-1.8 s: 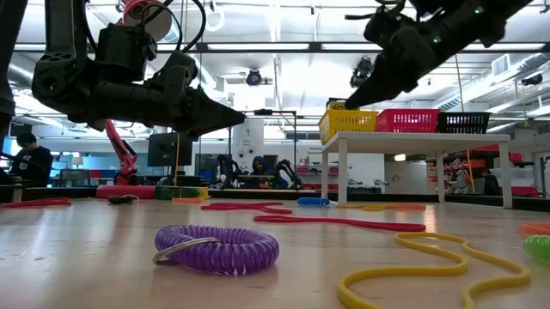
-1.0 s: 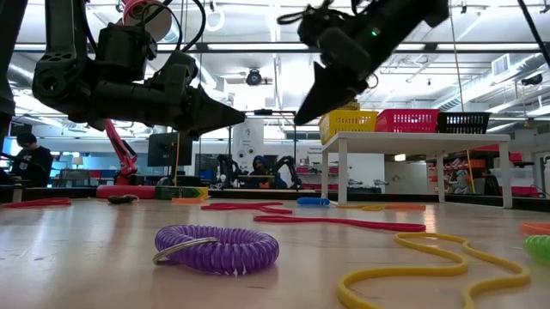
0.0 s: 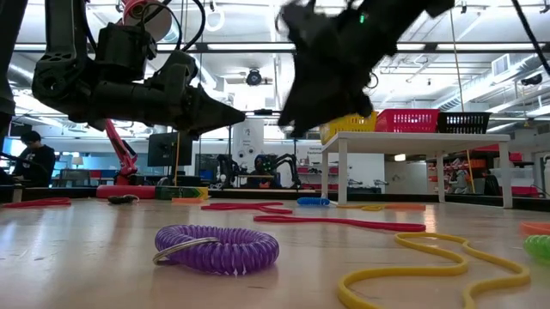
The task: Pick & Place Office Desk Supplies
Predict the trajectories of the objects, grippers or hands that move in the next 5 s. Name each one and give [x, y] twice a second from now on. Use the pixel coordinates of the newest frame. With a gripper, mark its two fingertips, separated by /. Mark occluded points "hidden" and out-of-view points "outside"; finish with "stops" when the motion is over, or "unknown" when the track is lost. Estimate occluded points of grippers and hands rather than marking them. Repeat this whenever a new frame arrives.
red rubber band: [340, 223] [340, 223] [340, 223] [340, 222] [368, 185] [402, 137] [421, 136] [416, 112] [412, 93] [403, 53] [396, 61]
robot's right gripper: [279, 125]/[292, 134] [272, 168]/[295, 172] [345, 223]/[358, 219] [346, 227]/[351, 225] [348, 172]/[348, 172] [386, 123]/[386, 123] [406, 120]/[406, 120] [408, 87]/[408, 87] [406, 80]/[406, 81] [394, 43]/[394, 43] [400, 44]/[400, 44]

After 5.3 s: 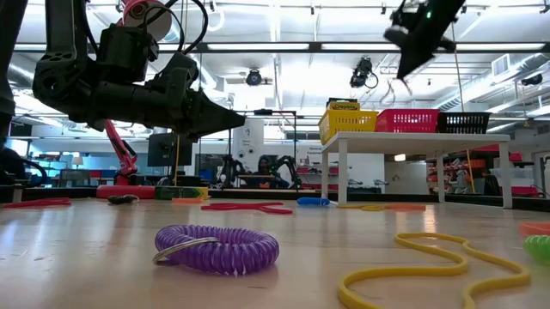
red rubber band: [395, 92] [399, 116] hidden hidden hidden hidden hidden hidden hidden hidden hidden
robot's right gripper: [399, 78]/[399, 78] [398, 104]/[400, 104] [389, 93]/[397, 93] [372, 64]/[372, 64] [362, 35]/[363, 35] [349, 48]/[349, 48] [316, 71]/[316, 71] [287, 93]/[287, 93] [304, 142]/[304, 142] [431, 127]/[430, 127] outside

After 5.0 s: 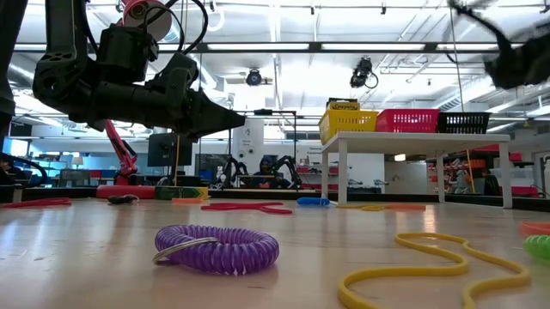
black coil keychain: hidden hidden hidden [491, 150] [422, 74] [444, 93] [452, 112] hidden hidden hidden hidden
robot's right gripper: outside outside outside [469, 145]/[472, 146] [404, 64]/[406, 64] [435, 102]/[437, 102] [450, 117]/[457, 114] [431, 89]/[434, 89] [359, 57]/[359, 58] [369, 70]/[369, 70] [371, 70]/[371, 70]

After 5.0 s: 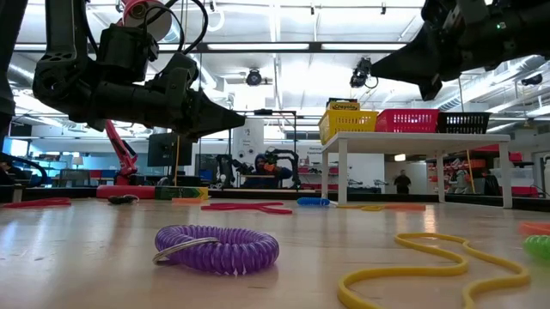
red rubber band: [247, 209] [247, 209] [247, 209] [247, 209] [247, 209] [246, 208] [240, 195] [243, 130] [244, 126] [246, 121] [273, 103]
robot's left gripper: [244, 122]/[244, 121] [244, 122]/[244, 121] [247, 116]/[248, 114] [268, 104]/[266, 100] [248, 180]/[249, 179] [242, 208]/[242, 210] [237, 190]/[237, 190] [244, 108]/[244, 107] [247, 98]/[247, 98] [250, 96]/[250, 95] [242, 93]/[239, 83]
robot's right gripper: [371, 70]/[371, 70] [376, 65]/[376, 65] [392, 65]/[392, 65] [374, 83]/[374, 83] [374, 82]/[373, 82] [373, 82]/[373, 82] [373, 82]/[373, 82] [342, 90]/[342, 94] [275, 95]/[284, 108] [233, 100]/[242, 109] [256, 91]/[256, 91]

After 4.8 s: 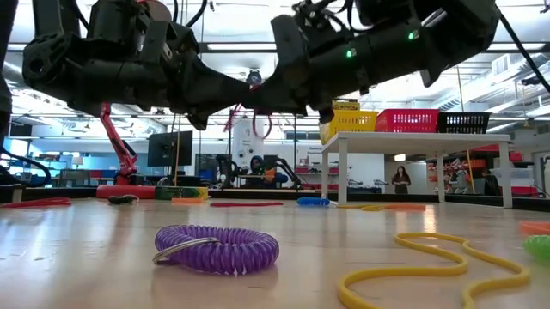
red rubber band: [248, 115] [321, 80] [364, 58] hidden hidden hidden hidden hidden hidden hidden hidden
black coil keychain: [123, 199] [123, 199] [123, 199] [123, 199] [123, 199] [123, 199] [123, 199] [123, 199] [123, 199] [164, 168] [205, 136]
robot's left gripper: [250, 95]/[249, 89] [210, 100]/[204, 88] [207, 105]/[201, 93] [207, 105]/[201, 93] [207, 106]/[201, 94] [207, 109]/[201, 98] [201, 114]/[198, 107] [183, 147]/[183, 143] [118, 180]/[115, 182] [124, 202]/[120, 206] [159, 178]/[159, 178]
robot's right gripper: [244, 102]/[245, 103] [305, 50]/[305, 50] [382, 72]/[382, 72] [392, 114]/[396, 114] [386, 105]/[399, 105] [367, 71]/[367, 72] [369, 60]/[369, 60] [379, 59]/[379, 60] stops

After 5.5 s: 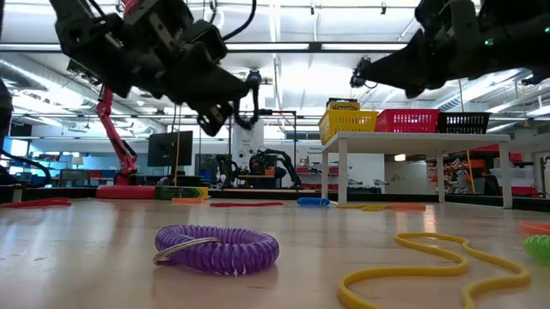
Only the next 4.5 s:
black coil keychain: [246, 105] [276, 93] [291, 92] [296, 99] [352, 52] [411, 72] [443, 121] hidden hidden hidden
robot's left gripper: [245, 90]/[244, 89] [282, 78]/[281, 76] [284, 73]/[283, 70] [245, 87]/[234, 73] [214, 97]/[212, 92] [214, 96]/[212, 92] [214, 96]/[212, 92] [213, 98]/[212, 94] [213, 100]/[211, 96] [210, 112]/[207, 108]
robot's right gripper: [361, 73]/[360, 74] [312, 78]/[307, 85] [281, 87]/[279, 89] [285, 105]/[285, 105] [341, 53]/[342, 54] [413, 68]/[414, 68] [436, 112]/[439, 112] [436, 120]/[444, 116] [437, 99]/[446, 96] [388, 77]/[389, 78]

